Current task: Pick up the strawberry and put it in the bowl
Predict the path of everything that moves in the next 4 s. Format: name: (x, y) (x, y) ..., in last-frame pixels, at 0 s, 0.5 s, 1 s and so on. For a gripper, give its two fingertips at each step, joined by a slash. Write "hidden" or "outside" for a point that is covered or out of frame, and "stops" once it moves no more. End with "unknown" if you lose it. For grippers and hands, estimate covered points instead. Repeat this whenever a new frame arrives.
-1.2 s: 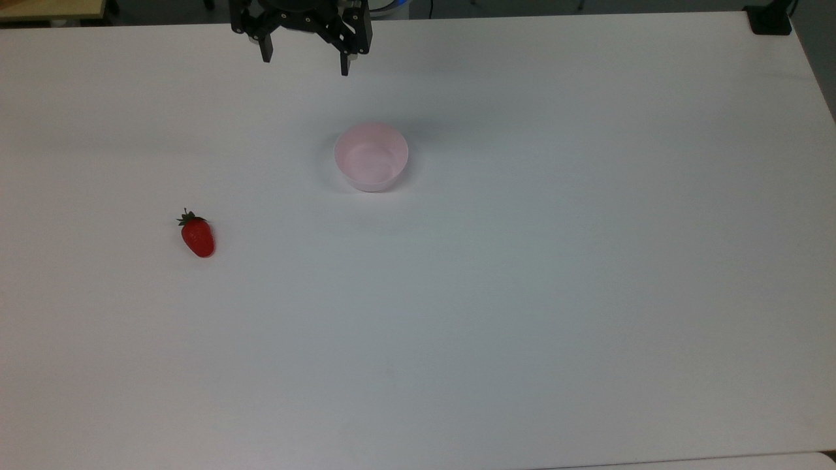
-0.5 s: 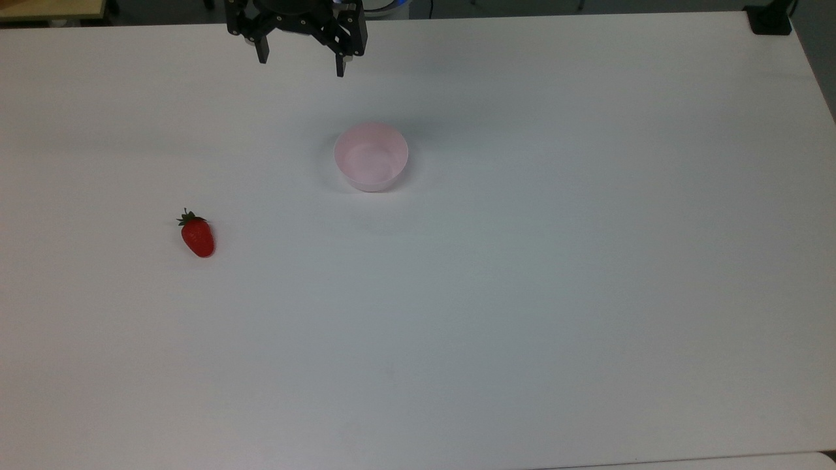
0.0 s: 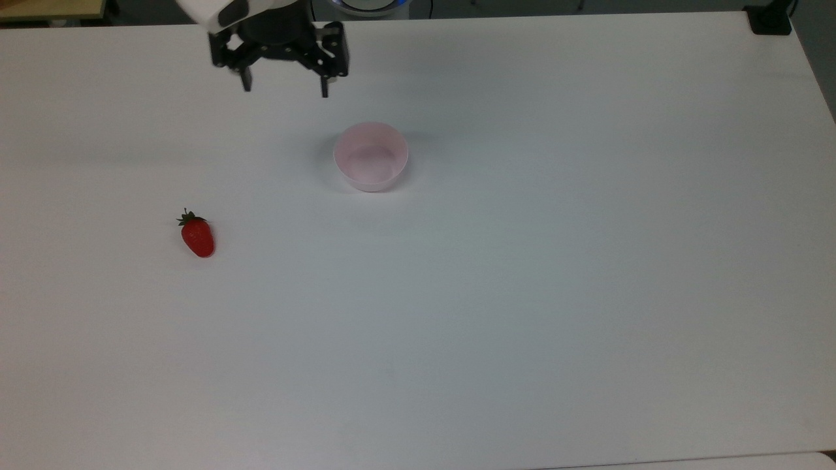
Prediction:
red strawberry: (196, 234) (196, 234) (196, 234) (196, 234) (215, 220) (263, 190) (331, 155) (362, 149) (375, 161)
gripper: (253, 85)/(323, 91) (173, 143)/(240, 138) (147, 213)/(206, 211) (174, 235)/(215, 232) (182, 237)/(211, 235) (251, 186)/(279, 180) (321, 155)/(346, 145) (347, 148)/(374, 137) (333, 144)/(388, 128)

